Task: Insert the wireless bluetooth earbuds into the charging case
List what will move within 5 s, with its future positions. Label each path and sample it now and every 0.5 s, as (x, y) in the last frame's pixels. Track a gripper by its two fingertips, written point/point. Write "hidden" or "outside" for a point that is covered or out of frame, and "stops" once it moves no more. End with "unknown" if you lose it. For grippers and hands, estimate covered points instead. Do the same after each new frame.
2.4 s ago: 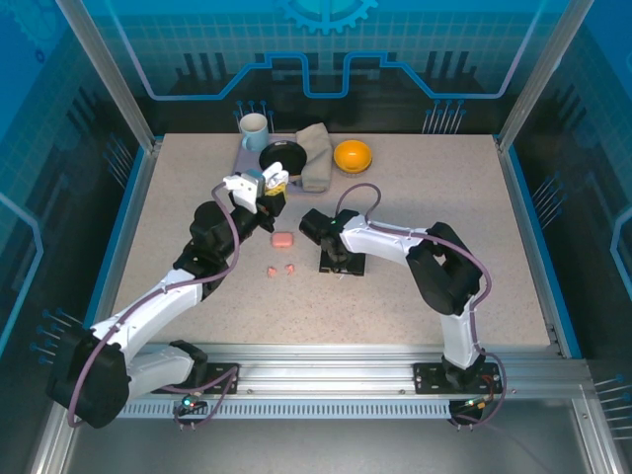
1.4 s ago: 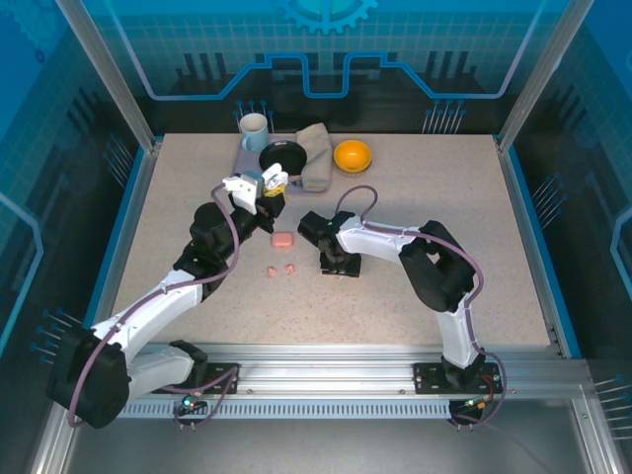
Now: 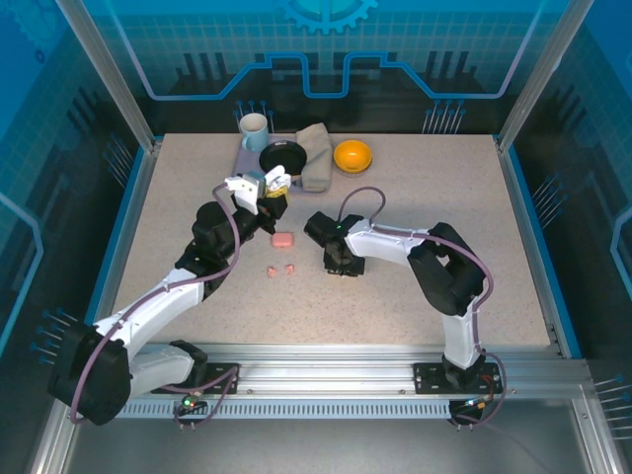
white charging case: (278, 178) (280, 178) (287, 181) (308, 190) (325, 191) (335, 186) (342, 183) stops
robot's left gripper: (278, 185)/(285, 188) (280, 184)/(286, 187) (286, 188)/(292, 191) (307, 197)/(311, 202) (335, 196)/(338, 201) (344, 191)/(347, 196) stops
robot's right gripper: (342, 269)/(350, 270) (350, 269)/(358, 269) (357, 250)/(366, 251) (379, 188)/(389, 189) (365, 168)/(375, 168) (354, 171)/(364, 169) (350, 173)/(360, 171) (352, 174)/(360, 173) (354, 176)/(362, 174) (351, 177)/(359, 176) (348, 181)/(357, 178)

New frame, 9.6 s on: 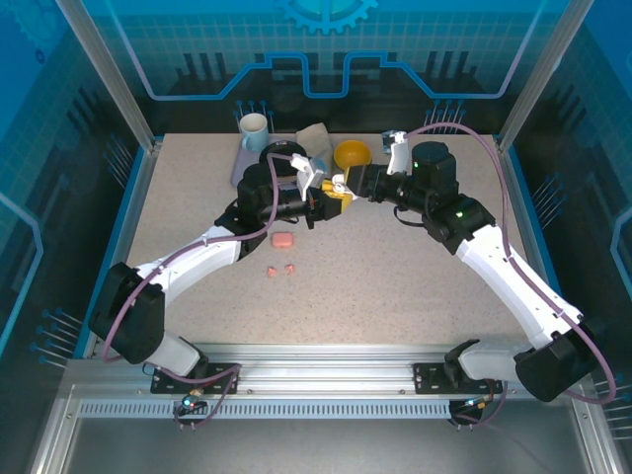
robot's right gripper: (346, 172)/(357, 172) (355, 172)/(365, 172) (348, 177)/(357, 177) (334, 188)/(342, 187) (338, 184)/(346, 184) (343, 181)/(351, 181) (339, 193)/(346, 192) (339, 188)/(346, 189) (348, 183)/(355, 183) (362, 181)/(373, 181) (357, 183)/(368, 183)

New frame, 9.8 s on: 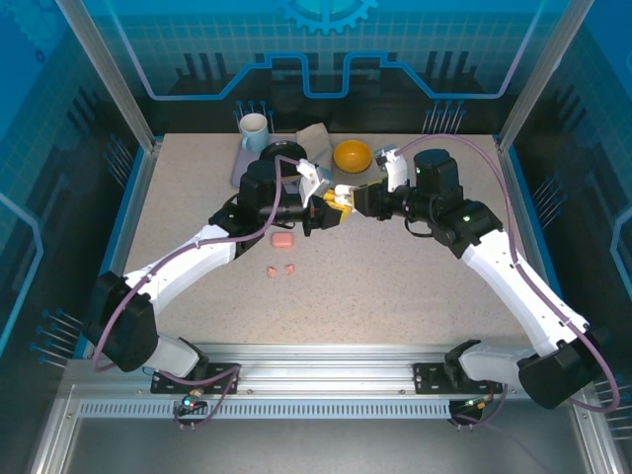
robot's right gripper: (352, 194)/(361, 190) (354, 195)/(358, 193) (361, 195)/(361, 195) (366, 199)/(366, 198) (372, 196)/(378, 192) (384, 182)/(390, 182) (375, 177)/(381, 176) (387, 178)/(393, 178) (375, 183)/(386, 182) (361, 186)/(371, 185) (359, 187)/(370, 187)

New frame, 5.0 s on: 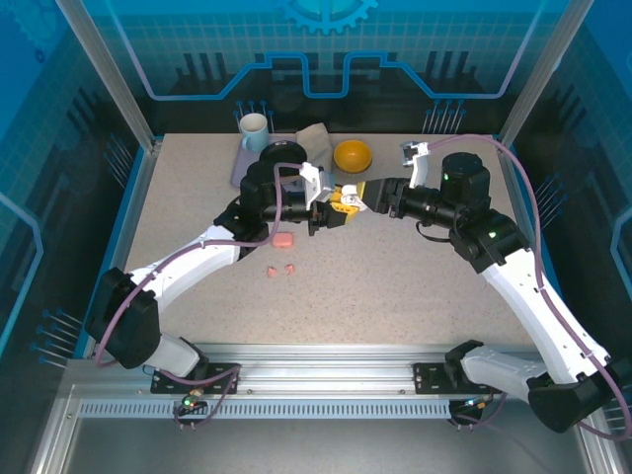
robot's right gripper: (359, 187)/(370, 187) (359, 190)/(370, 190) (353, 194)/(362, 192) (370, 192)/(380, 190) (362, 191)/(371, 189) (352, 198)/(361, 195) (350, 199)/(360, 196) (357, 197)/(366, 194) (357, 193)/(366, 191) (357, 191)/(366, 189) (370, 185)/(378, 183)

